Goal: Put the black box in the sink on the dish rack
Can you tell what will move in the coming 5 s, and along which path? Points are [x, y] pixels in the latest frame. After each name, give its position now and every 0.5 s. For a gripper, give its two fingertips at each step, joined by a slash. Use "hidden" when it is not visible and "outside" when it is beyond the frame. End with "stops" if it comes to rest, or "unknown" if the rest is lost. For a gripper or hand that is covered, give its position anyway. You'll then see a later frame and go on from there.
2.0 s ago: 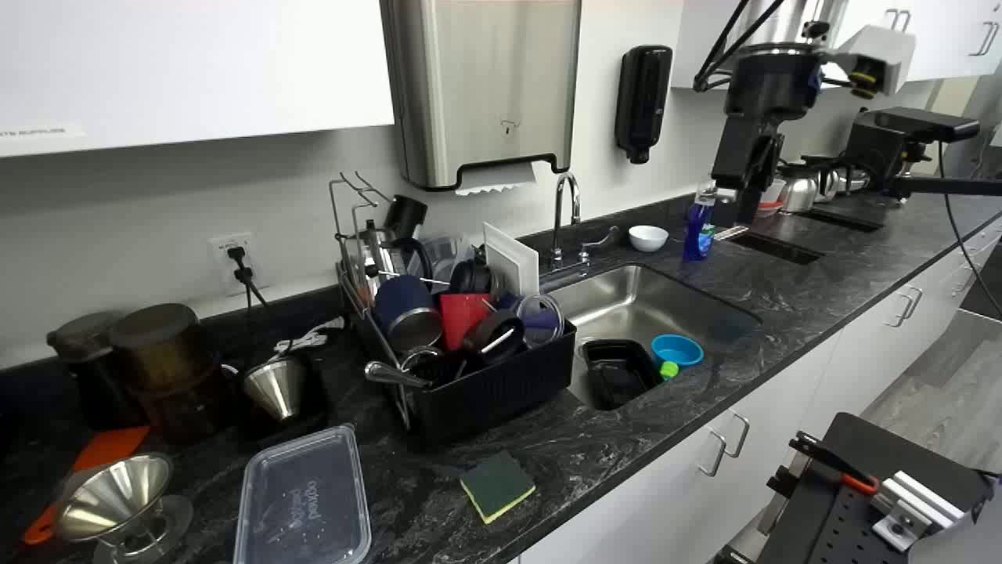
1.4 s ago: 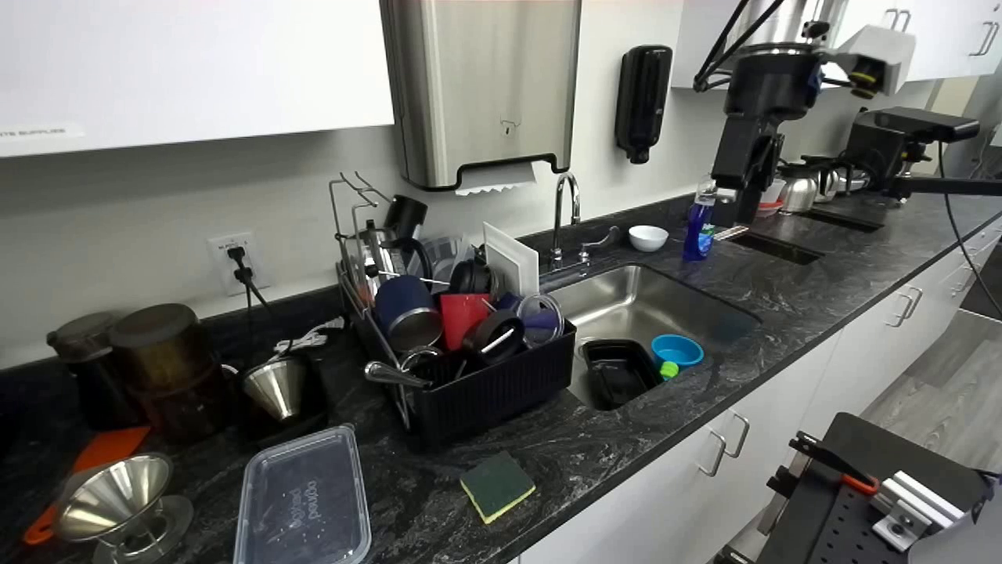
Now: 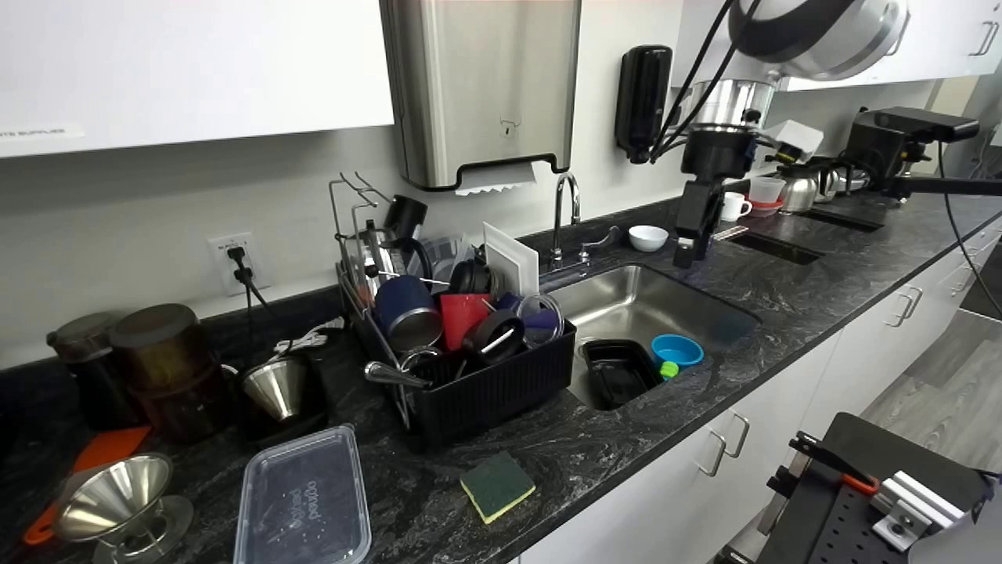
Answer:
gripper: [695, 259]/[683, 266] [668, 259]/[668, 270] [653, 260]/[653, 272] [653, 259]/[652, 271] [646, 272]/[647, 284] [624, 275]/[630, 290] [620, 285]/[624, 303] [621, 280]/[622, 298] [622, 292]/[622, 311] stops

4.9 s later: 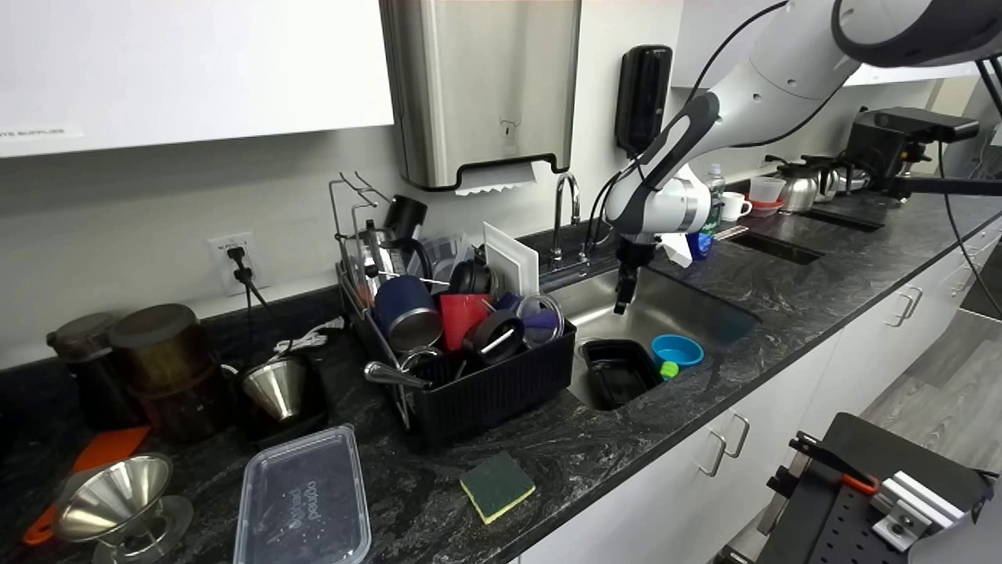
black plastic container: [620, 374] [620, 374] [620, 374] [621, 372] [621, 371] [621, 362] [620, 343] [621, 321] [627, 305] [646, 293] [660, 279]
gripper: [619, 293]/[619, 313] [621, 315]/[622, 335] [625, 335]/[630, 355] [621, 339]/[630, 358] [622, 350]/[626, 360] [619, 342]/[621, 345] [617, 317]/[617, 318] [618, 298]/[618, 299] [619, 281]/[619, 282] [624, 267]/[624, 268] [644, 261]/[645, 261]

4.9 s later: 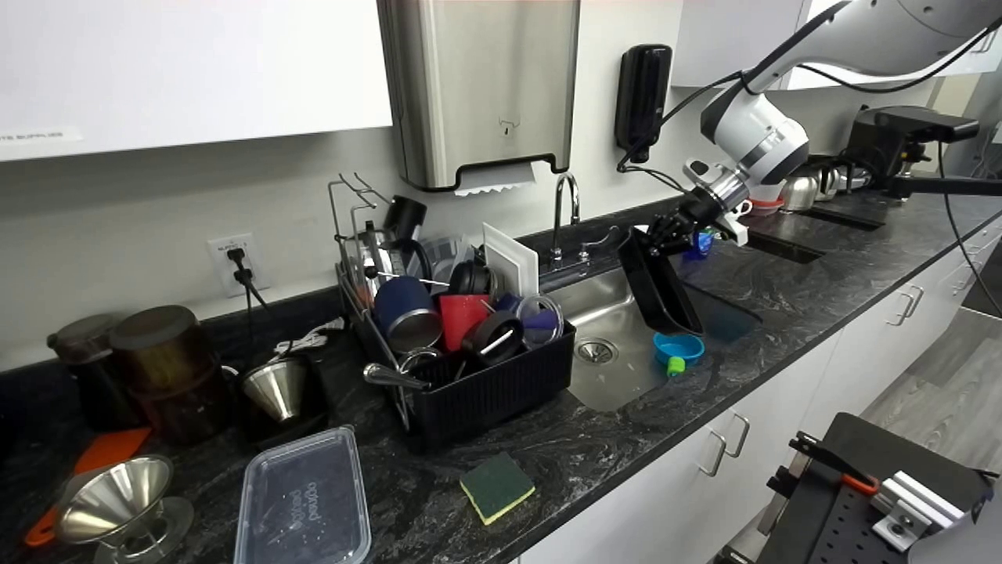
black plastic container: [659, 284] [664, 268] [669, 253] [664, 249] [672, 282] [658, 293] [649, 286] [645, 277] [645, 273] [641, 274] [623, 268]
gripper: [639, 260]/[640, 261] [649, 263]/[650, 264] [631, 233]/[632, 233] [621, 221]/[622, 222] [643, 262]/[644, 263] [637, 273]/[638, 274] [628, 268]/[628, 269] [625, 253]/[626, 254] [624, 250]/[625, 251] [617, 249]/[618, 249] [598, 242]/[599, 243]

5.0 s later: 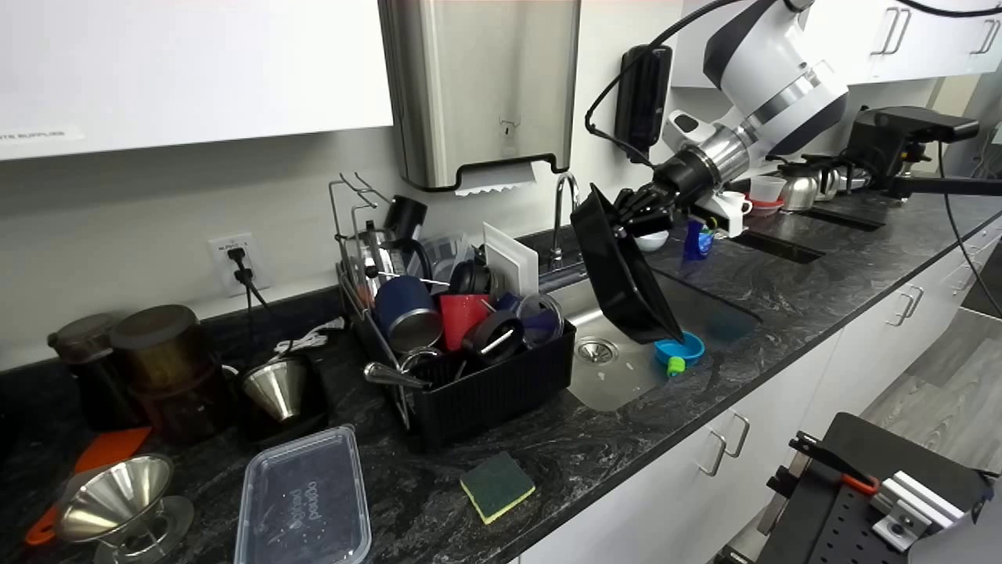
black plastic container: [623, 268] [621, 272] [618, 271] [602, 249] [570, 210] [551, 214] [537, 212] [528, 175] [519, 132] [516, 123] [518, 171]
gripper: [598, 242]/[599, 243] [597, 249]/[598, 249] [597, 248]/[598, 249] [577, 224]/[578, 225] [545, 183]/[546, 184] [522, 177]/[523, 178] [513, 166]/[514, 168] [489, 96]/[490, 98] [493, 36]/[494, 38] [500, 69]/[501, 71] [502, 117]/[503, 119]

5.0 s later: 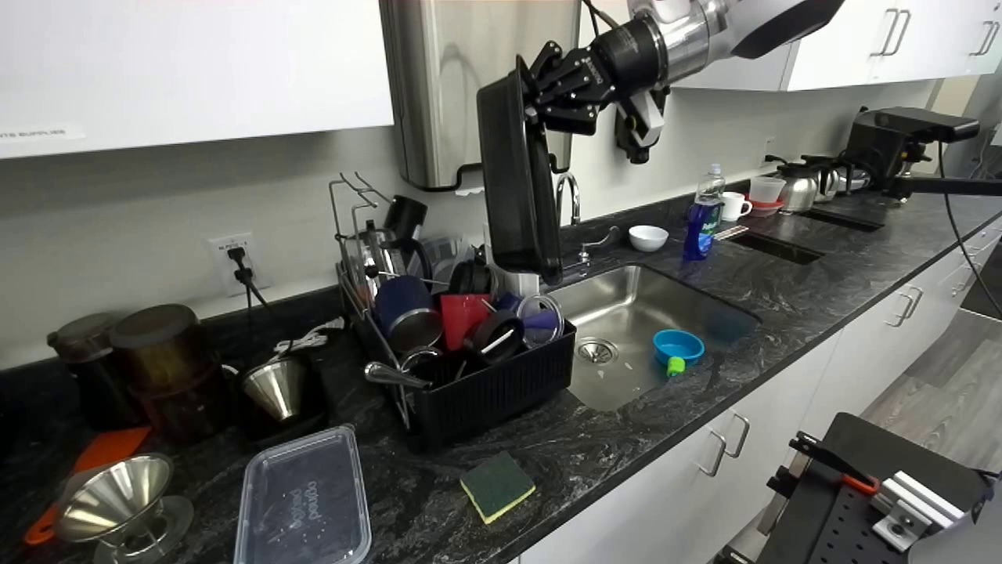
black plastic container: [518, 171] [507, 216] [485, 215] [479, 217] [473, 220] [467, 223] [473, 226] [477, 229] [475, 236] [473, 252] [473, 252]
gripper: [502, 117]/[503, 119] [491, 162]/[491, 164] [472, 162]/[473, 163] [460, 175]/[461, 176] [455, 177]/[456, 179] [458, 177]/[459, 179] [465, 177]/[465, 179] [469, 183]/[469, 184] [467, 184]/[469, 188] [464, 180]/[474, 207] [470, 183]/[487, 223]

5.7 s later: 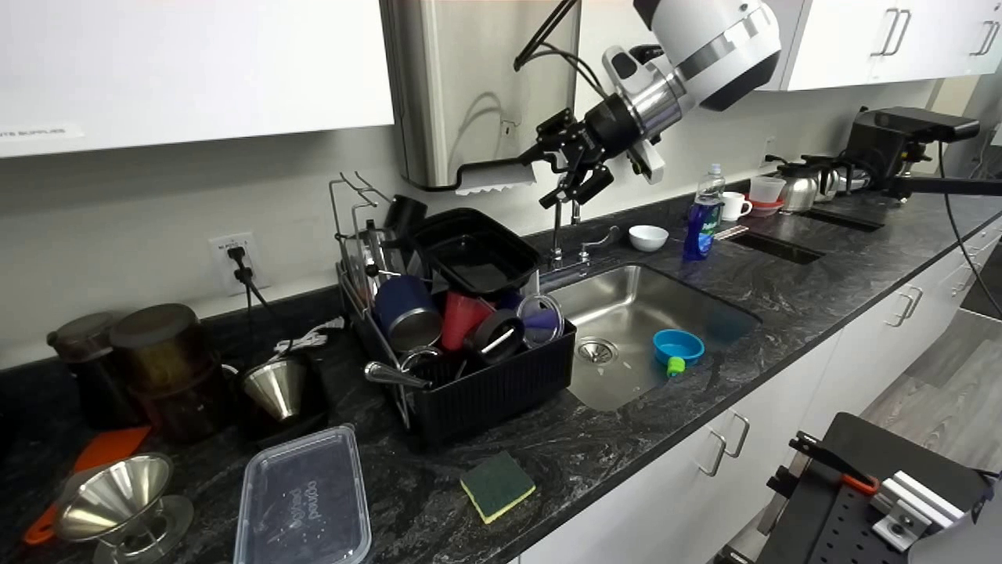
gripper: [522, 164]/[542, 204] [583, 130]/[588, 171] [625, 126]/[625, 169] [655, 145]/[654, 186] [669, 145]/[667, 186] [675, 142]/[672, 183] [690, 174]/[695, 214] [712, 174]/[714, 211] [715, 173]/[715, 210] [761, 162]/[742, 201] [760, 176]/[733, 215]

